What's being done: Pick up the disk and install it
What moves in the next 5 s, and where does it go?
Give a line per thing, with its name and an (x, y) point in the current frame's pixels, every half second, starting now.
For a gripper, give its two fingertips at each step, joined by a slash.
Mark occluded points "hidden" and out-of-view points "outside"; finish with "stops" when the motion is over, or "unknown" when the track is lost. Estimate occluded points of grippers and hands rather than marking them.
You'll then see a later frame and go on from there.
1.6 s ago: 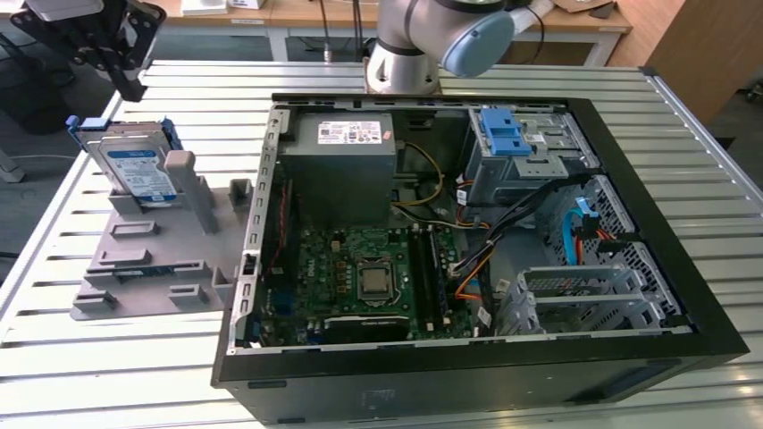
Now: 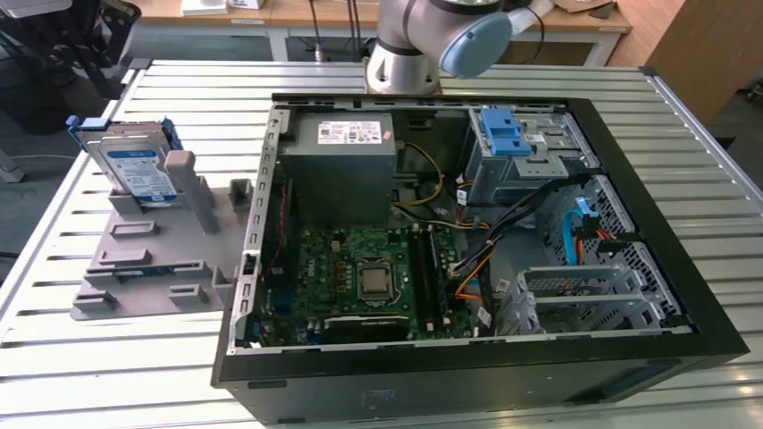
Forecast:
gripper: (117, 100)/(116, 100) (108, 100)/(108, 100) (101, 99)/(101, 99) (94, 99)/(93, 98) (88, 97)/(87, 97) (82, 97)/(81, 97) stops

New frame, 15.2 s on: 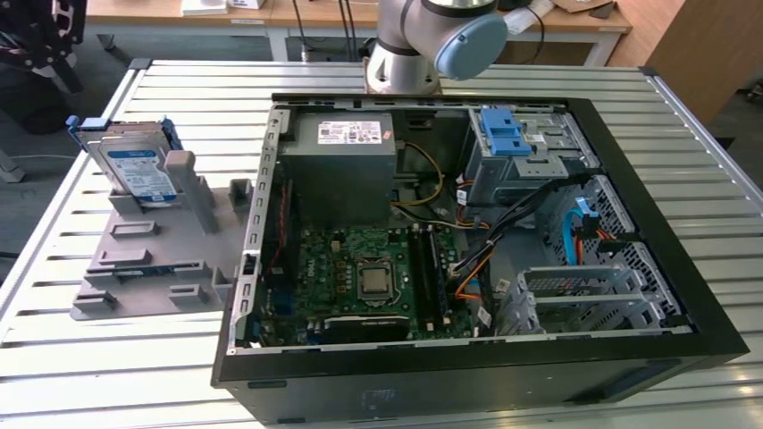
gripper: (75, 96)/(75, 96) (75, 96)/(74, 96) (75, 96)/(74, 96) (74, 96)/(74, 96) (74, 96)/(74, 96) (74, 96)/(73, 97) (73, 97)/(73, 97) (76, 93)/(70, 101) (80, 88)/(66, 105) (85, 84)/(63, 112) (88, 91)/(68, 118)

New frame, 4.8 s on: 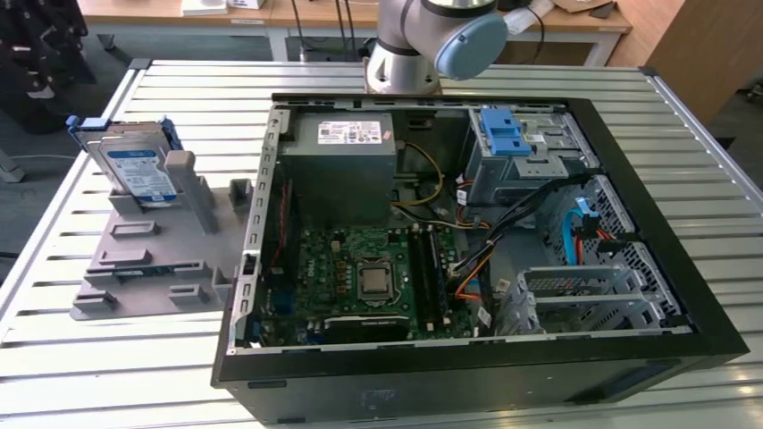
gripper: (87, 88)/(66, 116) (89, 93)/(70, 121) (91, 98)/(73, 126) (93, 101)/(75, 129) (93, 102)/(75, 129) (95, 105)/(78, 133) (97, 108)/(80, 135) (98, 109)/(81, 136) (99, 110)/(83, 137) (103, 115)/(86, 142) (106, 121)/(90, 148)

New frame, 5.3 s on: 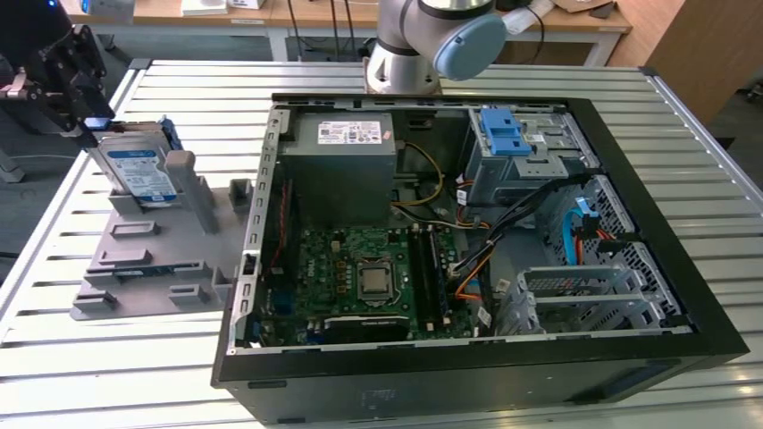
gripper: (107, 123)/(91, 150) (107, 129)/(93, 156) (110, 132)/(95, 159) (110, 134)/(96, 160) (109, 136)/(98, 158) (109, 139)/(100, 157) (110, 138)/(101, 156) (112, 135)/(100, 157) (113, 137)/(101, 159) stops

